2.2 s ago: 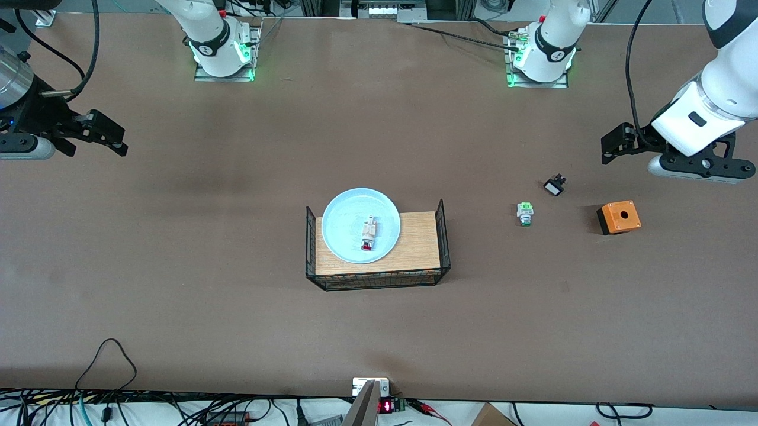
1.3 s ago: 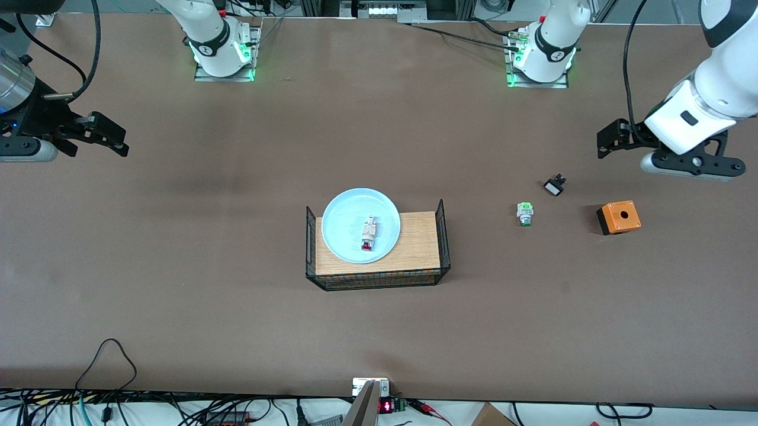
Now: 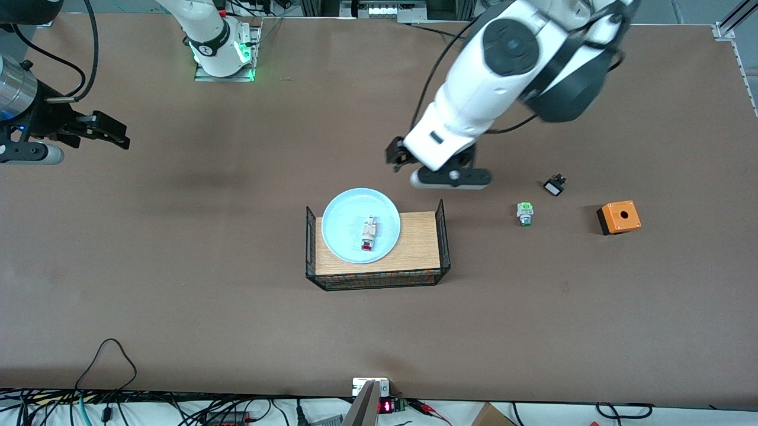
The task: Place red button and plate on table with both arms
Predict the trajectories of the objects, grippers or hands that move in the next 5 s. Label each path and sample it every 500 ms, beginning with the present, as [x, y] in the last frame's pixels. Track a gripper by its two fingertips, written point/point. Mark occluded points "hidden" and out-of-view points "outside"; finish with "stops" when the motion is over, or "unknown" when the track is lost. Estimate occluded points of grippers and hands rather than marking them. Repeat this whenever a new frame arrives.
red push button: [368, 233] [368, 233] [368, 233] [365, 237] [386, 231] [434, 239] [497, 256] [533, 266] [528, 264] [522, 262] [520, 262]
robot's left gripper: [394, 169]/[436, 170] [346, 203]/[383, 208] [344, 220]/[380, 226] [354, 225]/[370, 228] [368, 221]/[381, 222] [440, 230]/[455, 231] [513, 246]/[528, 250] [532, 256]/[546, 259] [517, 258]/[528, 260] [508, 255]/[536, 262] [517, 231]/[555, 238]
robot's right gripper: [80, 144]/[126, 145] [85, 145]/[131, 145] [99, 150]/[146, 147] [139, 150]/[186, 141] [176, 155]/[221, 142] [243, 158]/[284, 139] [316, 168]/[345, 146] [348, 183]/[367, 161] [354, 198]/[370, 175] [354, 200]/[368, 180] [362, 192]/[364, 190]

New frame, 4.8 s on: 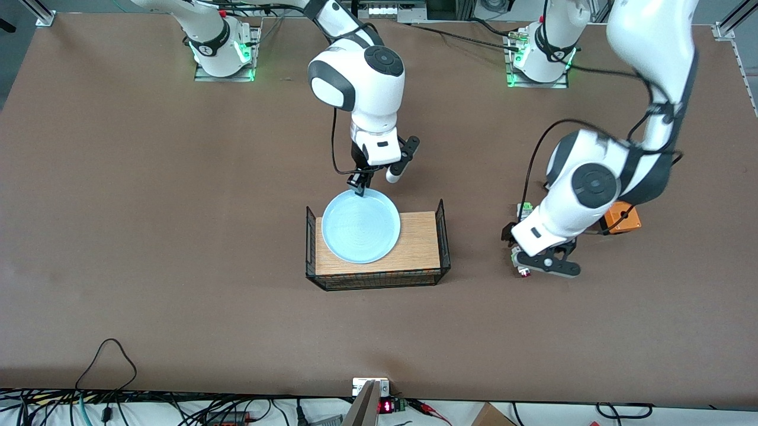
light blue plate: [361, 225] [356, 221] [353, 214] [331, 202] [262, 202] [199, 219] [196, 228] [204, 232] [211, 230] stops
robot's left gripper: [510, 244]/[547, 252] [540, 219]/[582, 225] [562, 201]/[607, 206] [602, 179]/[650, 180] [607, 160]/[653, 161] [605, 158]/[651, 160] stops
robot's right gripper: [358, 196]/[365, 187] [365, 190]/[366, 189] [373, 185]/[373, 184] [357, 162]/[358, 161] [274, 163]/[275, 162] [213, 179]/[214, 179] [207, 194]/[207, 193] [213, 200]/[214, 200] [207, 208]/[217, 193] [179, 200]/[208, 178] [153, 188]/[190, 173]

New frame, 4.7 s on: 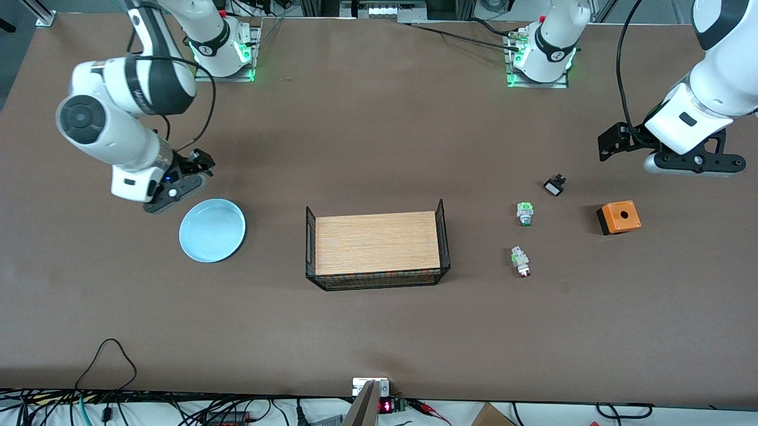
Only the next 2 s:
robot's right gripper: [175, 193]/[207, 175] [126, 182]/[167, 170] [85, 165]/[131, 162] [78, 140]/[121, 139] [66, 138]/[115, 138]

